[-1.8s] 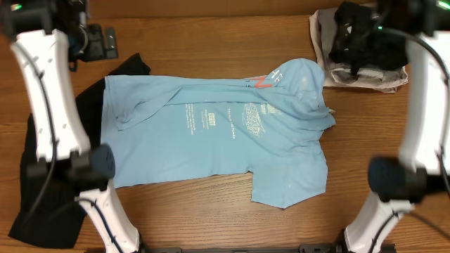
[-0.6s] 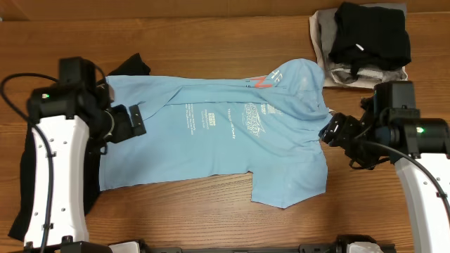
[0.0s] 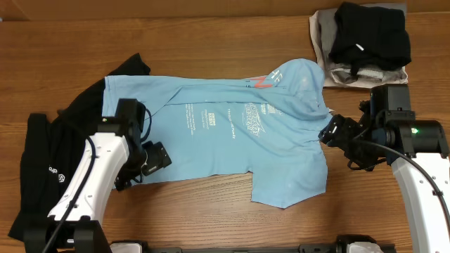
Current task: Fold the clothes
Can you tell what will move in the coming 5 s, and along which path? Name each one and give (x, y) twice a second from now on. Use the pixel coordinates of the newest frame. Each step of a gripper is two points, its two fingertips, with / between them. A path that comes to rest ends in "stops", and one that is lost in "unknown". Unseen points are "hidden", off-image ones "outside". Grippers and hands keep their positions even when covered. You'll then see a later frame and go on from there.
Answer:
robot's left gripper: (131, 184)/(162, 167) (113, 197)/(137, 176) (105, 192)/(120, 173) (113, 187)/(117, 183) (105, 193)/(123, 177) (111, 184)/(119, 176) (115, 181)/(115, 181) (104, 168)/(114, 161) (105, 170)/(113, 165) (94, 180)/(109, 170) (107, 176)/(107, 176)

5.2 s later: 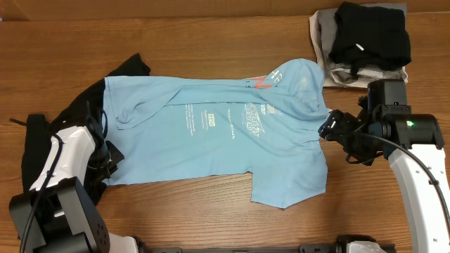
light blue t-shirt: (225, 131) (226, 130) (227, 129) (228, 129) (228, 129) (229, 132) (230, 133) (228, 124) (227, 120) (226, 122) (226, 124)
robot's left gripper: (107, 176)/(107, 176) (112, 160)/(112, 160) (108, 145)/(108, 145) (108, 144)/(108, 144) (108, 146)/(108, 145) (104, 146)/(104, 146) (105, 150)/(105, 150) (100, 127)/(100, 127) (96, 106)/(96, 106) (98, 120)/(98, 119) (97, 138)/(97, 138)
robot's right gripper: (319, 131)/(346, 148) (320, 145)/(345, 160) (312, 170)/(334, 188) (302, 190)/(317, 204) (310, 198)/(310, 198) (325, 188)/(326, 189) (330, 186)/(330, 186) (311, 147)/(311, 147) (328, 120)/(328, 120) (336, 118)/(337, 118) (343, 146)/(343, 146)

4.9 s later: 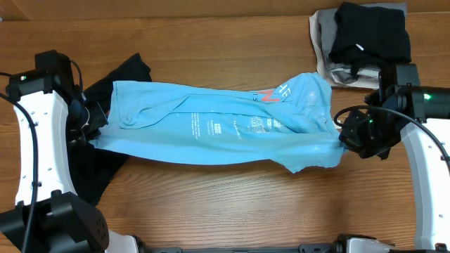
light blue t-shirt: (226, 124) (227, 119) (230, 115) (231, 115) (231, 115) (231, 115) (231, 115) (231, 115) (244, 121) (263, 129) (267, 130)
robot's left gripper: (97, 137)/(97, 137) (98, 120)/(98, 120) (113, 94)/(113, 94) (115, 99)/(122, 96) (97, 110)/(129, 97) (96, 100)/(129, 87) (96, 99)/(129, 87) (96, 100)/(129, 88) (96, 101)/(130, 89) (102, 99)/(136, 89) (125, 89)/(159, 85)
robot's right gripper: (342, 145)/(342, 145) (340, 127)/(340, 127) (332, 114)/(332, 114) (328, 102)/(328, 102) (313, 108)/(344, 118) (312, 111)/(341, 121) (308, 117)/(337, 126) (311, 123)/(324, 128) (332, 140)/(335, 142) (352, 149)/(355, 152) (352, 145)/(361, 157)

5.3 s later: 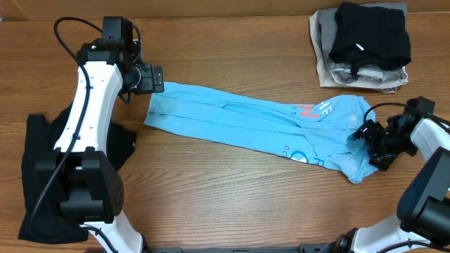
light blue t-shirt: (267, 130) (267, 130) (267, 130) (267, 130) (257, 128) (232, 123) (242, 124) (250, 126) stops
robot's left gripper: (125, 89)/(159, 85) (132, 89)/(164, 90) (138, 90)/(169, 93) (150, 103)/(172, 106) (150, 110)/(150, 110) (121, 85)/(122, 85) (162, 84)/(162, 84) (197, 96)/(197, 96) (217, 108)/(217, 108) (216, 106)/(228, 113) (217, 109)/(244, 123)
robot's right gripper: (349, 139)/(367, 160) (358, 130)/(381, 154) (359, 130)/(382, 154) (359, 131)/(382, 155) (353, 131)/(376, 152) (325, 121)/(333, 126) (315, 119)/(319, 121) (315, 118)/(319, 121) (315, 118)/(319, 120) (315, 118)/(319, 120) (314, 119)/(321, 123)

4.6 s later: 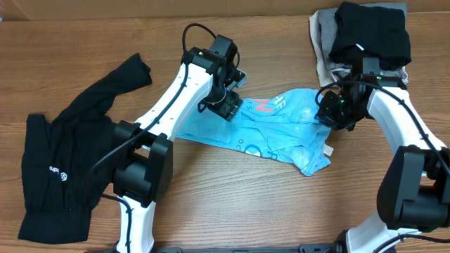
light blue t-shirt: (252, 126) (252, 126) (252, 126) (252, 126) (254, 127) (259, 129) (263, 132) (282, 135) (279, 133) (257, 128) (246, 126)
robot's left gripper: (212, 103)/(236, 117) (216, 104)/(244, 117) (190, 59)/(222, 74) (176, 57)/(210, 70) (176, 57)/(210, 70) (176, 57)/(210, 70) (174, 56)/(208, 69) (171, 54)/(206, 67) (155, 48)/(190, 58) (144, 45)/(180, 53) (144, 44)/(180, 52)
robot's right gripper: (315, 118)/(319, 121) (313, 120)/(325, 127) (305, 131)/(329, 146) (304, 129)/(329, 144) (305, 126)/(326, 138) (308, 133)/(312, 135) (323, 146)/(324, 146) (349, 142)/(349, 143) (325, 124)/(326, 124) (272, 108)/(272, 108) (233, 108)/(234, 108)

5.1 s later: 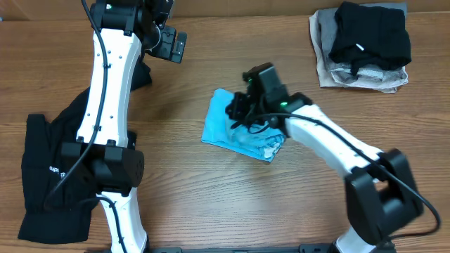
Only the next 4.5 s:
light blue t-shirt: (244, 126) (240, 126) (240, 126) (240, 126) (238, 125) (236, 125) (234, 124) stops
robot's left gripper: (144, 44)/(180, 52) (144, 42)/(180, 50) (144, 42)/(180, 50) (144, 43)/(180, 51) (141, 41)/(177, 49) (131, 40)/(167, 45) (129, 40)/(166, 45) (123, 41)/(160, 46) stops
robot's right gripper: (227, 112)/(227, 112) (204, 112)/(230, 114) (264, 95)/(289, 104) (269, 113)/(283, 116) (265, 104)/(265, 104) (203, 85)/(224, 87) (213, 110)/(234, 112) (219, 131)/(234, 133) (228, 135)/(233, 136) (211, 128)/(211, 128)

